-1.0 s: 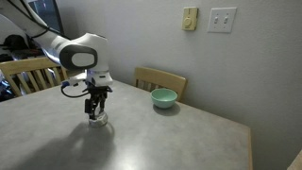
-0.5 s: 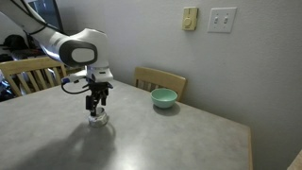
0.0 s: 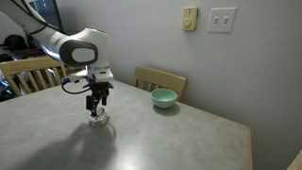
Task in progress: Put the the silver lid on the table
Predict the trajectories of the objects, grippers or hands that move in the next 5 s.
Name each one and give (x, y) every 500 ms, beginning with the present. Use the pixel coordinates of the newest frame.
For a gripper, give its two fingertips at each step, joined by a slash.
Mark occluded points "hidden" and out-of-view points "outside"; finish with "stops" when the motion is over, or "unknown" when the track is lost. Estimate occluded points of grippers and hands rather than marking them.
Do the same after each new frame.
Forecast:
silver lid: (98, 111) (98, 111) (98, 111) (98, 112) (97, 111) (98, 110) (97, 110) (96, 106) (97, 102) (103, 97) (115, 100)
black robot gripper: (94, 115)/(104, 105) (94, 116)/(105, 105) (94, 116)/(106, 106) (94, 117)/(106, 107) (94, 119)/(105, 108) (95, 117)/(103, 109) (95, 117)/(102, 109) (93, 113)/(101, 105) (94, 108)/(102, 100) (103, 103)/(109, 96) (116, 107)/(119, 99)

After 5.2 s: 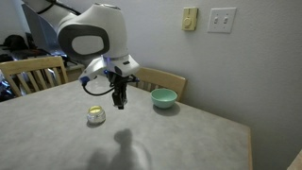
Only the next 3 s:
silver lid: (120, 102) (124, 113) (128, 119) stops
black robot gripper: (121, 108)/(123, 100) (125, 119)/(126, 111) (129, 125)/(130, 117) (131, 125)/(132, 115) (126, 118)/(128, 109) (118, 107)/(119, 98) (114, 101)/(115, 93)

